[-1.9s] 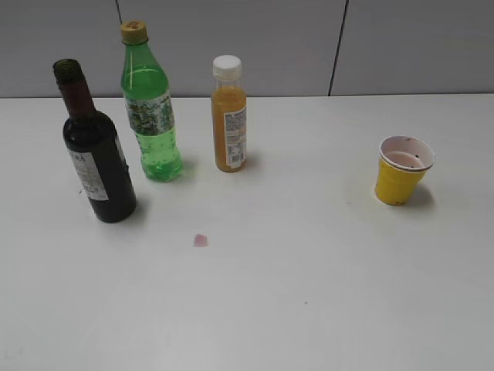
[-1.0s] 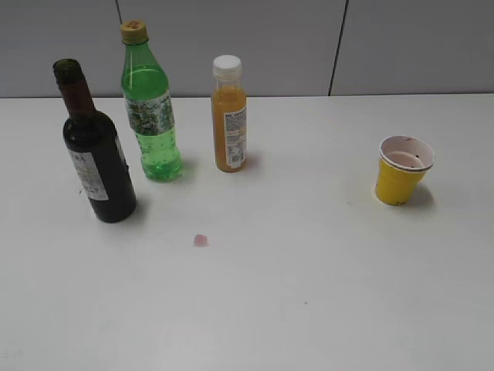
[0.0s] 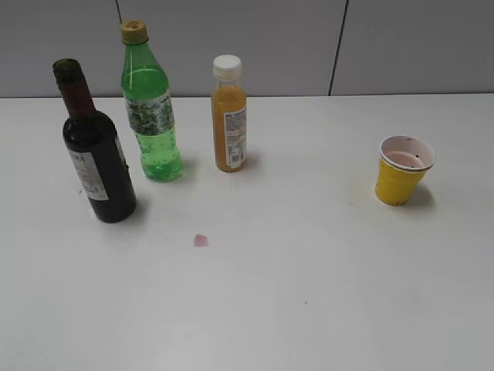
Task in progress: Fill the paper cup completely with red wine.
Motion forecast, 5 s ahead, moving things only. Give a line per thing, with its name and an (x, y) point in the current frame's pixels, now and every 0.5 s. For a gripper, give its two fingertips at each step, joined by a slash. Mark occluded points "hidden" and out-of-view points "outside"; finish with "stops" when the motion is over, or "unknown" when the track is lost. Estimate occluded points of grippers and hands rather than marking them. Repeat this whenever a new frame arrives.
yellow paper cup: (404, 169) (404, 169) (404, 169) (404, 169) (404, 169) (404, 169) (404, 169) (404, 169) (406, 168) (396, 168) (329, 180)
robot's right gripper: outside outside (432, 164)/(476, 157) (400, 226)/(441, 216) (387, 219)/(429, 210) (378, 201)/(417, 193) (371, 191)/(408, 184) (366, 184)/(401, 176) (370, 181)/(395, 175) (362, 180)/(386, 171) (296, 208)/(309, 187)

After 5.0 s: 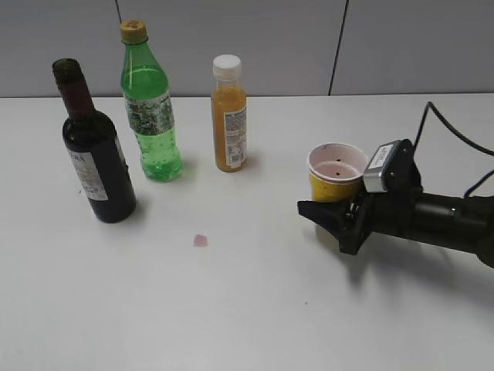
yellow paper cup: (337, 178) (251, 204) (245, 208) stops
robot's right gripper: (303, 206)/(316, 186) (219, 243)/(224, 217) (217, 241)/(223, 216) (220, 246)/(229, 210) (269, 243)/(276, 209) (323, 187)/(336, 154) (426, 86)/(464, 65) outside outside outside outside

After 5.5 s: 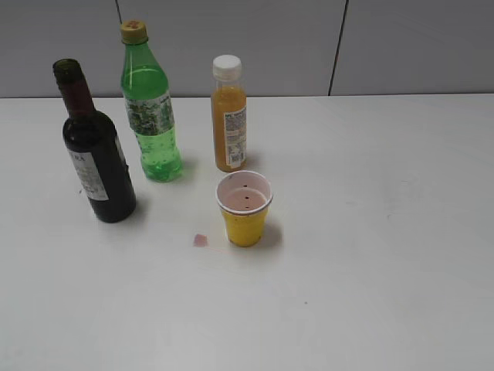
robot's left gripper: outside outside outside outside outside outside outside (24, 138)/(75, 153) (45, 157)/(93, 169) (63, 150)/(110, 160) (81, 143)/(125, 151)

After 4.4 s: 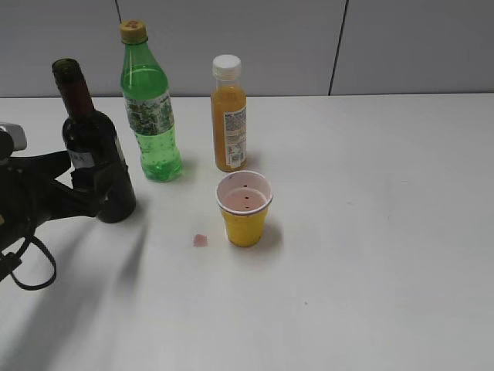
dark red wine bottle: (95, 148) (93, 148) (91, 147) (90, 146) (83, 147) (86, 123) (107, 115) (116, 119) (122, 125) (123, 133) (124, 141)
robot's left gripper: (60, 150)/(108, 161) (80, 144)/(124, 151) (83, 141)/(123, 148) (83, 140)/(120, 145) (76, 140)/(114, 149) (68, 110)/(115, 116) (88, 115)/(137, 122) (110, 105)/(156, 121) (96, 117)/(140, 138) (101, 114)/(139, 142) (101, 117)/(132, 152)

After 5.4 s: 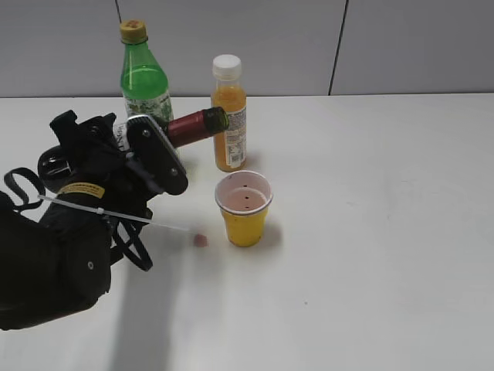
dark red wine bottle: (125, 147) (129, 162) (128, 165) (127, 163) (126, 158) (125, 158) (124, 158) (123, 157) (122, 156) (124, 155) (127, 154)
robot's left gripper: (104, 120)/(129, 157) (113, 133)/(130, 171) (117, 132)/(127, 170) (119, 132)/(125, 171) (117, 125)/(122, 164) (117, 125)/(121, 164) (115, 124)/(118, 163) (115, 124)/(117, 163) (114, 124)/(117, 162) (115, 123)/(120, 162) (120, 120)/(129, 158)

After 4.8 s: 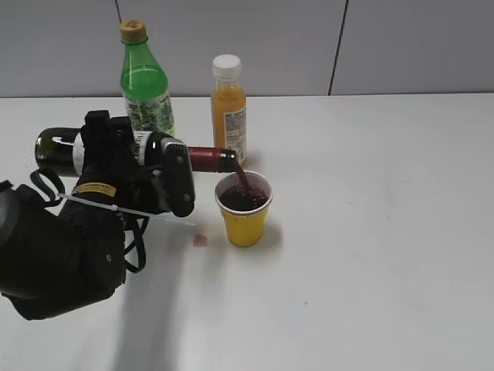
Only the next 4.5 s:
dark red wine bottle: (127, 155) (128, 154) (130, 154) (144, 147) (145, 115) (119, 112) (86, 120) (53, 129) (66, 141) (81, 153)
robot's left gripper: (117, 121)/(124, 160) (122, 119)/(128, 158) (122, 119)/(126, 158) (123, 117)/(137, 155) (130, 90)/(170, 118) (57, 56)/(109, 68) (30, 77)/(75, 81) (53, 117)/(86, 129) (80, 136)/(109, 151) (88, 139)/(115, 156)

